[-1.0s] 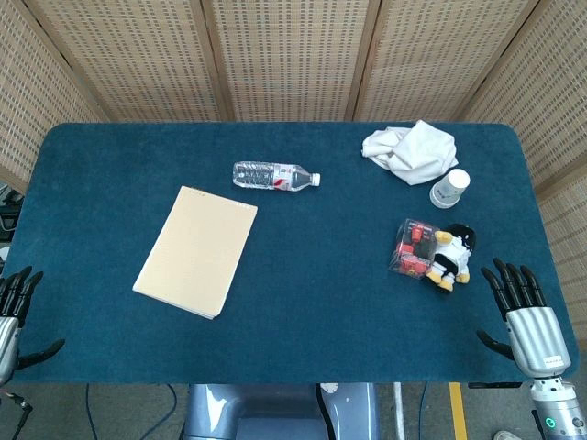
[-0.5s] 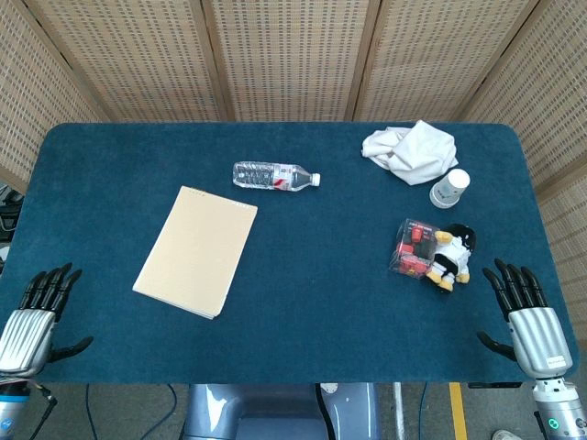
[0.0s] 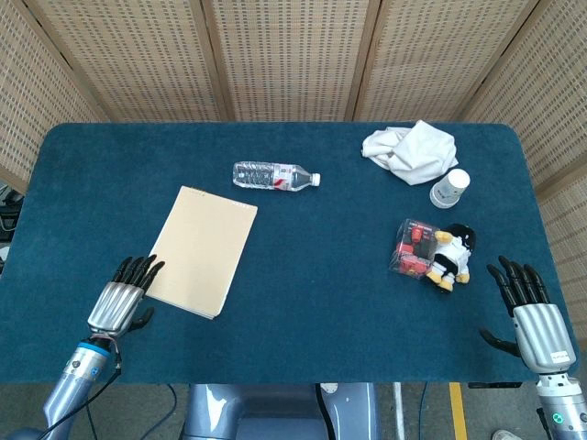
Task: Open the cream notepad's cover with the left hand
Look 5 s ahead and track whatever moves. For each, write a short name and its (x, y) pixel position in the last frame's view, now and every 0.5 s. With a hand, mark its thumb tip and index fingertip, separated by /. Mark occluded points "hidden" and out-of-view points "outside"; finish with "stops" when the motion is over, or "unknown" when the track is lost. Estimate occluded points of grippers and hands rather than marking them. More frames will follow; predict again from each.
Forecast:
cream notepad: (196, 252) (196, 252) (196, 252) (196, 252) (196, 251) (196, 250) (197, 248) (198, 244) (200, 242) stops
left robot hand: (152, 308)/(164, 262) (164, 309)/(175, 264) (168, 306)/(178, 260) (169, 303)/(178, 258) (170, 300)/(178, 256) (170, 300)/(178, 256) (169, 296)/(177, 254) (167, 288)/(176, 247) (167, 281)/(178, 233) (170, 279)/(183, 224) (171, 277)/(182, 234)

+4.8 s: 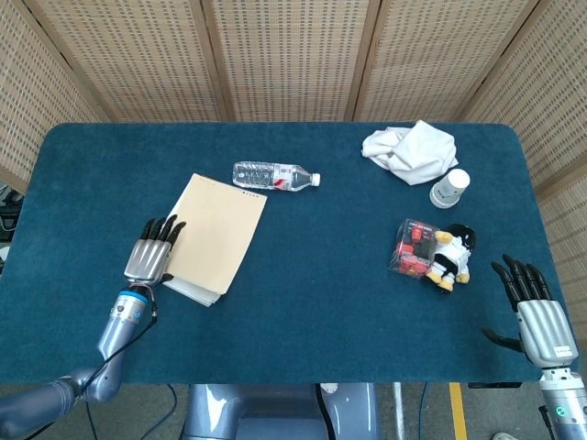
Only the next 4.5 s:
cream notepad: (205, 238) (202, 247) (197, 263) (184, 301) (178, 309) (174, 286) (173, 266) (178, 257) (186, 262) (186, 262)
left robot hand: (172, 276)/(185, 223) (169, 277)/(178, 250) (160, 289)/(166, 282) (137, 335)/(143, 328) (132, 305)/(134, 291) (118, 239)/(115, 219) (114, 202)/(108, 170) (140, 196)/(127, 133) (136, 192)/(118, 123) (106, 231)/(84, 159)

